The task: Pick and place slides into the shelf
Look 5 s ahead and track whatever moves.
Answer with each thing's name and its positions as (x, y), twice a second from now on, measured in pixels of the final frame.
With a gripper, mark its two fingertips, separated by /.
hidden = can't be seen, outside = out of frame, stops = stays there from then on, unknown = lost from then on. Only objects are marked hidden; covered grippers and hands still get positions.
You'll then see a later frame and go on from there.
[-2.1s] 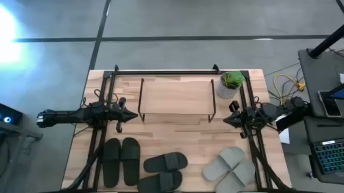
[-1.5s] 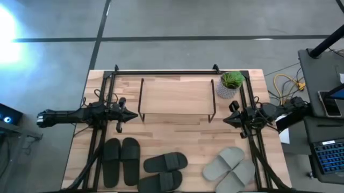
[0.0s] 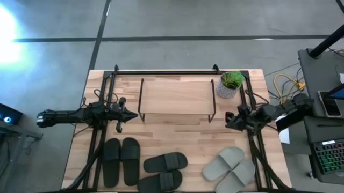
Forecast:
light gray slide: (235, 177) (235, 177) (235, 177) (235, 177) (235, 177) (235, 177) (235, 177) (235, 177) (236, 177) (216, 192) (197, 153)
light gray slide: (224, 164) (224, 164) (224, 164) (224, 164) (224, 164) (224, 164) (224, 164) (224, 163) (225, 162) (209, 159) (209, 159)
robot's right gripper: (225, 126)/(225, 126) (238, 96)/(238, 96) (210, 96)/(210, 96) (194, 126)/(197, 123) (210, 165)/(216, 160) (241, 189)/(248, 188) (241, 177)/(248, 175) (245, 174)/(250, 171) (244, 175)/(245, 175) (215, 179)/(215, 179) (200, 140)/(200, 139)

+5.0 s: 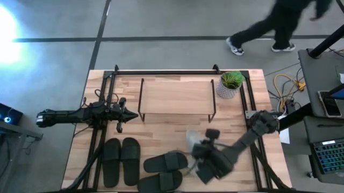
light gray slide: (197, 153) (194, 134) (197, 135) (198, 133) stops
robot's right gripper: (200, 140)/(200, 139) (198, 121)/(198, 121) (202, 121)/(203, 119) (203, 121)/(204, 118) (204, 129)/(205, 124) (209, 145)/(213, 140) (213, 166)/(218, 163) (206, 170)/(210, 166) (210, 175)/(212, 173) (205, 168)/(209, 163) (212, 163)/(219, 160)

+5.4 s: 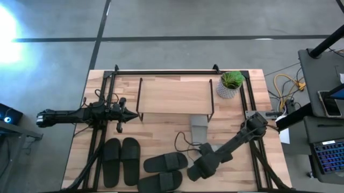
light gray slide: (210, 160) (212, 158) (210, 161) (198, 173) (179, 157) (181, 156) (183, 155) (183, 156) (177, 142) (177, 135) (177, 136)
robot's right gripper: (213, 161)/(220, 158) (216, 156)/(223, 153) (218, 154)/(218, 154) (205, 163)/(205, 163) (184, 141)/(185, 140) (182, 136)/(182, 136) (187, 141)/(187, 141) (188, 145)/(188, 145) (182, 130)/(182, 130) (184, 125)/(184, 125) (183, 126)/(183, 126)

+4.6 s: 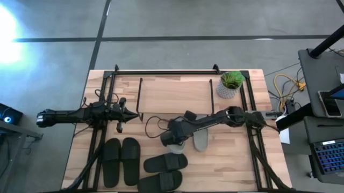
robot's left gripper: (138, 115)/(138, 115) (138, 115)/(138, 115) (138, 115)/(138, 115) (138, 115)/(138, 115) (138, 115)/(138, 115) (138, 115)/(138, 115) (138, 115)/(138, 115) (134, 111)/(134, 111) (127, 102)/(127, 102) (130, 114)/(130, 114) (110, 114)/(110, 114)
robot's right gripper: (186, 125)/(186, 125) (181, 125)/(181, 125) (184, 123)/(184, 122) (186, 127)/(188, 122) (187, 137)/(189, 132) (188, 159)/(193, 155) (191, 172)/(196, 169) (196, 172)/(202, 169) (189, 163)/(196, 162) stops

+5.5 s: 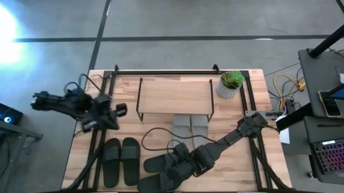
robot's left gripper: (120, 129)/(120, 129) (124, 143)/(124, 143) (111, 155)/(111, 155) (109, 155)/(109, 155) (108, 142)/(108, 142) (113, 145)/(113, 145) (121, 145)/(121, 145) (123, 154)/(123, 154) (123, 157)/(123, 157) stops
robot's right gripper: (174, 167)/(179, 164) (169, 171)/(174, 168) (156, 176)/(160, 174) (141, 190)/(144, 188) (160, 173)/(164, 171) (172, 155)/(176, 154) (180, 162)/(180, 162) (177, 171)/(177, 171) (172, 187)/(177, 186) (169, 184)/(174, 183) (163, 178)/(167, 176)

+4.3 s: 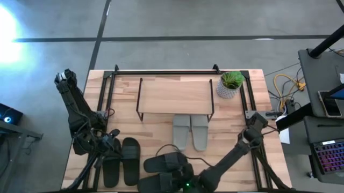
black slide: (160, 182) (161, 182) (161, 181) (159, 178) (154, 170) (149, 162) (148, 159) (150, 158) (150, 163) stops
robot's left gripper: (123, 157)/(123, 157) (123, 157)/(123, 157) (123, 157)/(123, 157) (123, 157)/(123, 157) (125, 158)/(125, 158) (132, 155)/(132, 155) (136, 162)/(136, 162) (137, 162)/(137, 162) (139, 163)/(139, 163) (138, 164)/(138, 164) (143, 164)/(143, 164)
robot's right gripper: (171, 184)/(177, 183) (165, 181)/(171, 180) (163, 179)/(163, 179) (160, 174)/(160, 174) (152, 153)/(152, 152) (149, 159)/(150, 159) (147, 146)/(147, 146) (154, 145)/(157, 143) (150, 143)/(154, 140) (165, 169)/(169, 166) (166, 170)/(170, 167)

